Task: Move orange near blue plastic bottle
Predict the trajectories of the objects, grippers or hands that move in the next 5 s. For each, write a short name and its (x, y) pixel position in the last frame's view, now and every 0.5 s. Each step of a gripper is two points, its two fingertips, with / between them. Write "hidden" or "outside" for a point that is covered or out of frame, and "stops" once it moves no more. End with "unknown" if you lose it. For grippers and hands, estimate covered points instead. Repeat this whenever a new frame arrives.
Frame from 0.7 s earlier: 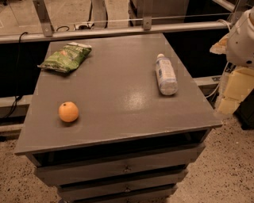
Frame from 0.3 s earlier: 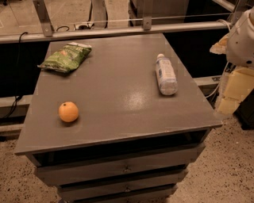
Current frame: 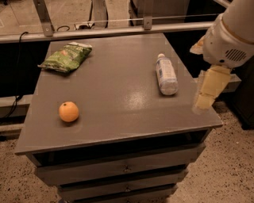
orange: (69, 112) (69, 112) (69, 112) (69, 112) (69, 112) (69, 112) (69, 112) (70, 115) (80, 108) (96, 90) (103, 78)
robot gripper with yellow fingers: (199, 111)/(191, 51) (155, 101)/(151, 49) (123, 106)/(121, 55) (97, 118)/(96, 66) (79, 126)/(80, 75) (67, 131)/(70, 82) (59, 134)/(63, 92) (60, 126)/(62, 105) (70, 115)/(71, 97) (87, 96)/(89, 79) (94, 84)/(96, 68)

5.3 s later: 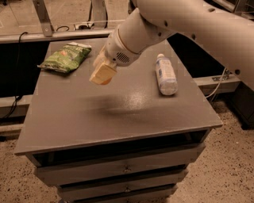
orange: (103, 76) (108, 75) (122, 72) (135, 72) (141, 73) (145, 75) (146, 77) (147, 79) (150, 81) stops
robot gripper with yellow fingers: (93, 81)/(95, 65) (98, 80)/(100, 64) (114, 78)/(115, 62) (128, 77)/(129, 62) (135, 78)/(135, 64) (138, 81)/(139, 63) (141, 86)/(142, 58) (143, 91)/(145, 53) (144, 94)/(147, 51) (150, 93)/(156, 48) (166, 90)/(177, 40)

